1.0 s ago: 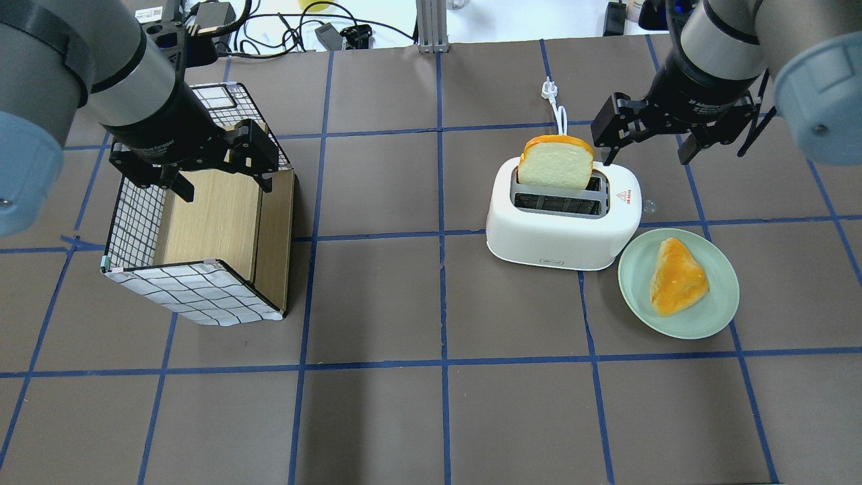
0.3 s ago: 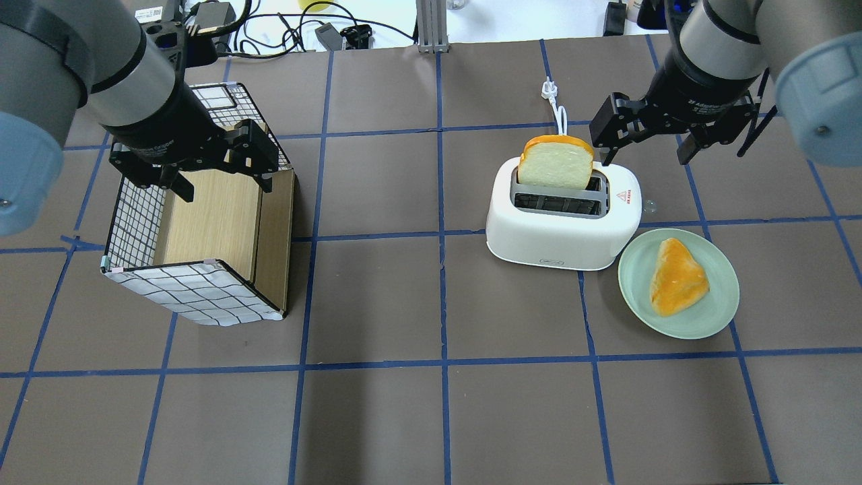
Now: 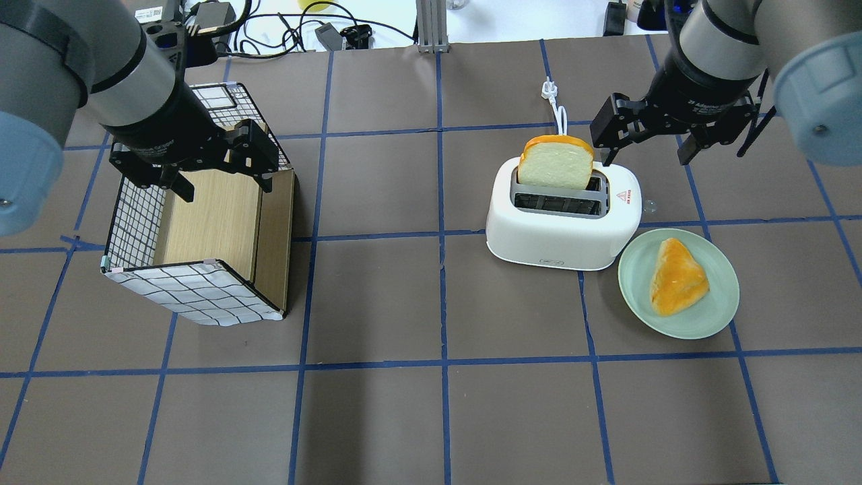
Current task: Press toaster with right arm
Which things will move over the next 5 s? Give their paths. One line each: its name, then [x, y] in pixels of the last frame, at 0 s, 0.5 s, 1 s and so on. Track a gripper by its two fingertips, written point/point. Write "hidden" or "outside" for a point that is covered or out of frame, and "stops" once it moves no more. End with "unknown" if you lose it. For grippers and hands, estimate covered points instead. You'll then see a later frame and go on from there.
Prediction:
robot's right gripper: [608, 161]/[679, 160] [609, 166]/[680, 165] [614, 162]/[684, 162] [656, 153]/[694, 155] [687, 152]/[688, 152] [697, 177]/[697, 177] [691, 201]/[691, 201] [668, 213]/[668, 213] [656, 218]/[657, 218] [650, 220]/[650, 220] [647, 222]/[647, 222]

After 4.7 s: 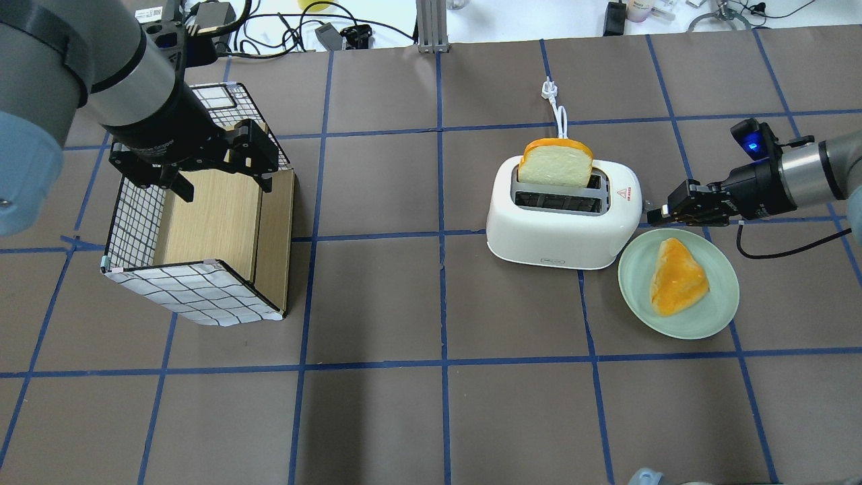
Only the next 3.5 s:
robot's right gripper: [648, 221]/[649, 221] [646, 222]/[646, 222] [646, 222]/[646, 222] [649, 217]/[650, 217] [659, 207]/[659, 207] [693, 183]/[721, 199] [730, 155]/[791, 166] [671, 152]/[740, 155]

